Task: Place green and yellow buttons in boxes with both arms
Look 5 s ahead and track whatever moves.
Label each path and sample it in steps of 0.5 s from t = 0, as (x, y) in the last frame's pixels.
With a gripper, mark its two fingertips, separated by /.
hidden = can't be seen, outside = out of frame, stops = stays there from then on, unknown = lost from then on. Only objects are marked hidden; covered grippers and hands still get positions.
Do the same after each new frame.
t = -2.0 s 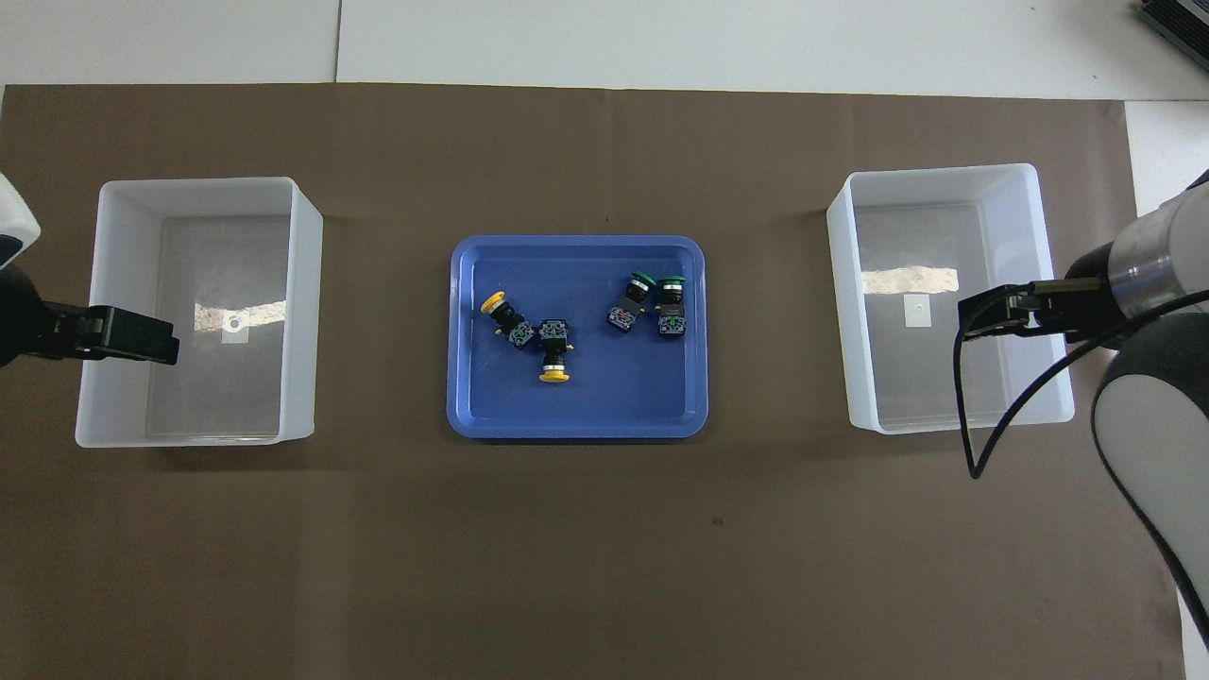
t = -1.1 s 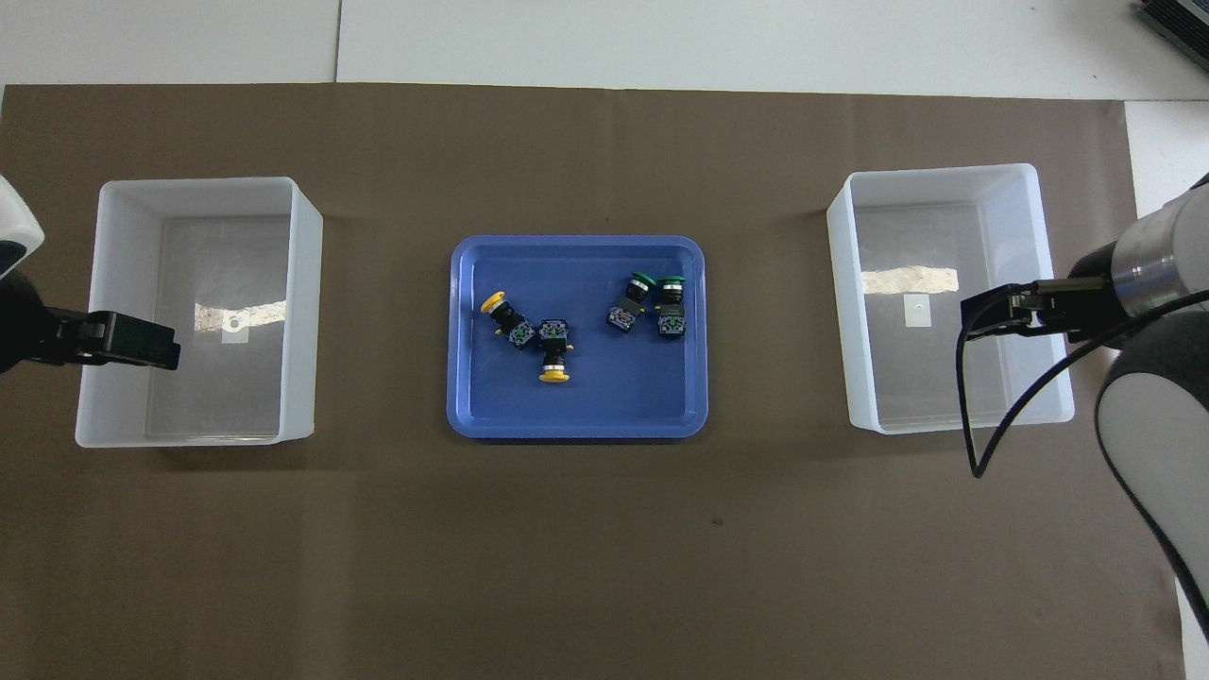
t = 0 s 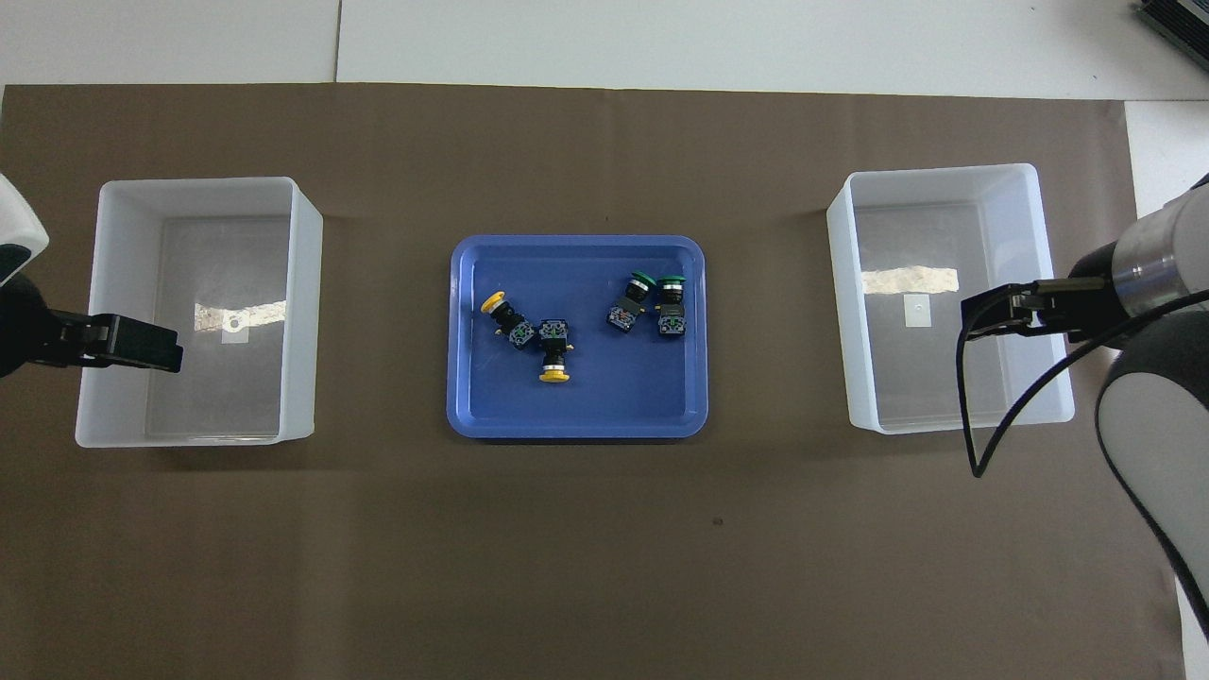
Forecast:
yellow push button: (508, 319) (508, 319) (508, 319) (508, 319) (508, 319) (508, 319) (508, 319) (508, 319) (508, 319) (508, 319) (465, 288)
robot's left gripper: (170, 357)/(62, 354) (170, 357)/(63, 353) (178, 352)/(71, 347) (200, 326)/(96, 322) (326, 280)/(234, 290) (436, 251)/(370, 292) (500, 270)/(456, 322) (507, 275)/(469, 328) (518, 293)/(484, 340) (513, 309)/(496, 333) (488, 278)/(472, 303)
robot's right gripper: (1070, 332)/(971, 330) (1069, 332)/(971, 330) (1070, 332)/(971, 330) (1039, 302)/(944, 291) (875, 273)/(796, 250) (741, 287)/(676, 256) (668, 308)/(608, 274) (655, 312)/(602, 283) (651, 326)/(600, 298) (632, 321)/(607, 308) (702, 284)/(675, 267)

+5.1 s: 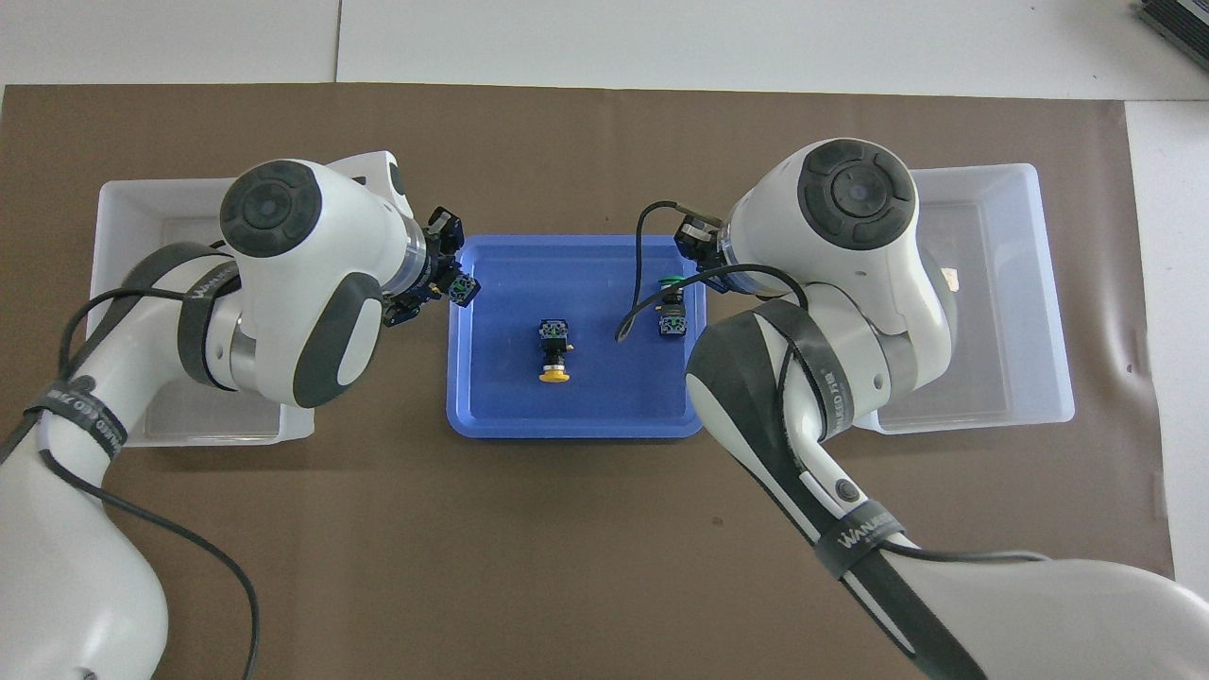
yellow push button: (448, 276) (261, 247) (230, 275) (200, 302) (227, 304) stops
green push button: hidden hidden hidden (946, 244) (931, 246) (916, 246) (916, 246) hidden (916, 246) stops
robot's left gripper: (454, 263)/(437, 290) (265, 230)/(241, 255) (183, 265)/(157, 283) (207, 284)/(180, 299) (213, 270)/(152, 304) (249, 234)/(181, 263) (424, 242)/(354, 266) (557, 300)/(490, 311) (569, 315)/(507, 323) (572, 331)/(527, 338) (547, 319)/(520, 325)
robot's right gripper: (736, 282)/(707, 266) (853, 270)/(821, 261) (923, 265)/(892, 262) (959, 266)/(929, 265) (945, 262)/(917, 261) (971, 241)/(905, 241) (914, 234)/(839, 231) (781, 261)/(711, 247) (702, 287)/(655, 280) (683, 308)/(638, 304) (687, 313)/(644, 309)

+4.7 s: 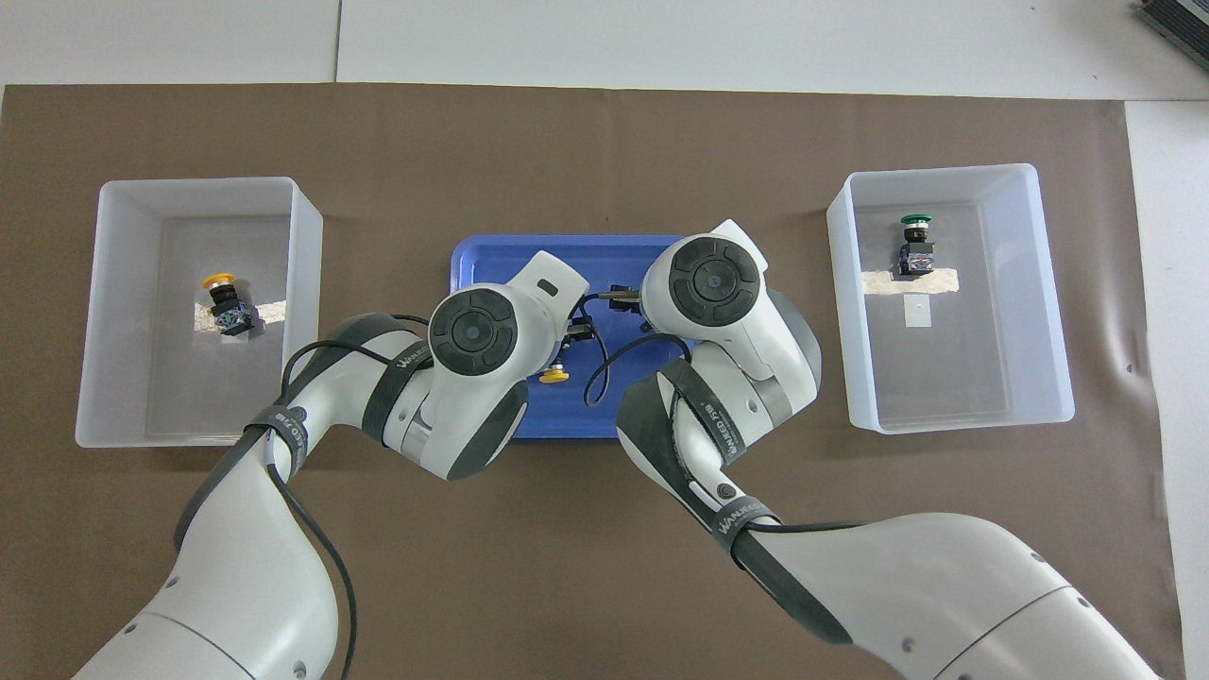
yellow push button: (553, 351) (527, 332) (429, 293) (225, 263) (217, 321) (236, 343) (255, 351) (268, 355) stops
green push button: hidden hidden hidden hidden hidden hidden hidden (929, 261) (950, 254) (950, 245) (948, 236)
robot's left gripper: (559, 329)/(532, 334) (519, 300)/(491, 308) (389, 239)/(359, 254) (220, 227)/(189, 242) (224, 295)/(195, 307) (238, 316)/(200, 326) (231, 283)/(159, 301) (228, 270)/(143, 279) (234, 293)/(135, 292) (173, 282)/(63, 288) (172, 297)/(65, 297)
robot's right gripper: (687, 312)/(642, 308) (683, 314)/(646, 311) (680, 297)/(623, 292) (682, 302)/(628, 292) (670, 311)/(643, 305) (737, 281)/(707, 272) (874, 289)/(840, 286) (969, 277)/(937, 279) (970, 266)/(941, 269) (968, 249)/(939, 252) (969, 237)/(938, 241)

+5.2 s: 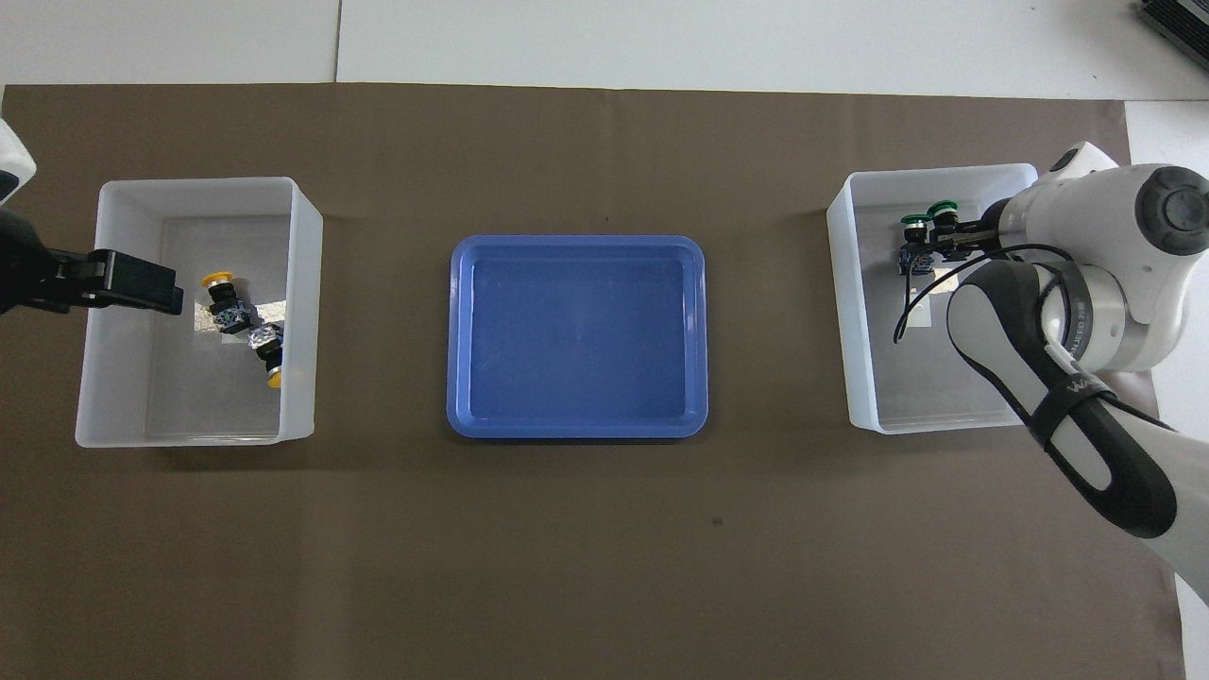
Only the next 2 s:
robot's left gripper: (172, 304)/(65, 304) (161, 309)/(54, 314) (161, 312)/(54, 317) (161, 314)/(54, 319) (160, 328)/(53, 333)
robot's right gripper: (975, 237)/(932, 242) (994, 237)/(925, 242) (1010, 261)/(928, 255) (1090, 272)/(993, 263) (1083, 304)/(986, 296)

